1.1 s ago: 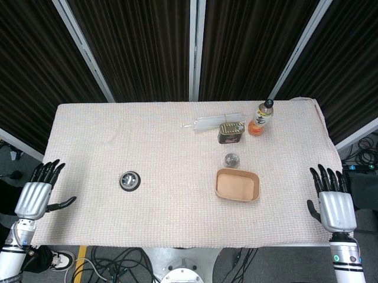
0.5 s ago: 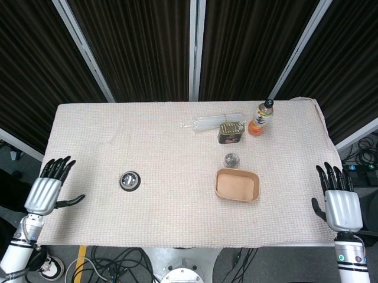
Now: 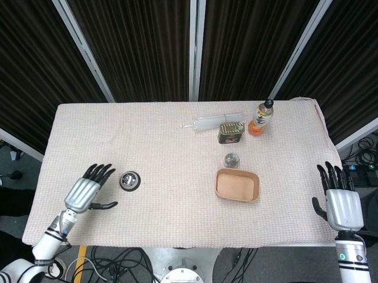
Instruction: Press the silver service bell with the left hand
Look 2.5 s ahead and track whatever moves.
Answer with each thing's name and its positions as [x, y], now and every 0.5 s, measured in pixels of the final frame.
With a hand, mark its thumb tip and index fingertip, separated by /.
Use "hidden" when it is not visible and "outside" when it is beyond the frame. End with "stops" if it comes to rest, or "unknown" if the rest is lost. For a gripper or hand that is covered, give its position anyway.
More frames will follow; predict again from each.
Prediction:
left robot hand: [117, 203]/[115, 170] [132, 205]/[131, 173] [138, 204]/[138, 173] [141, 203]/[140, 172] [140, 204]/[140, 175] [140, 206]/[138, 177]

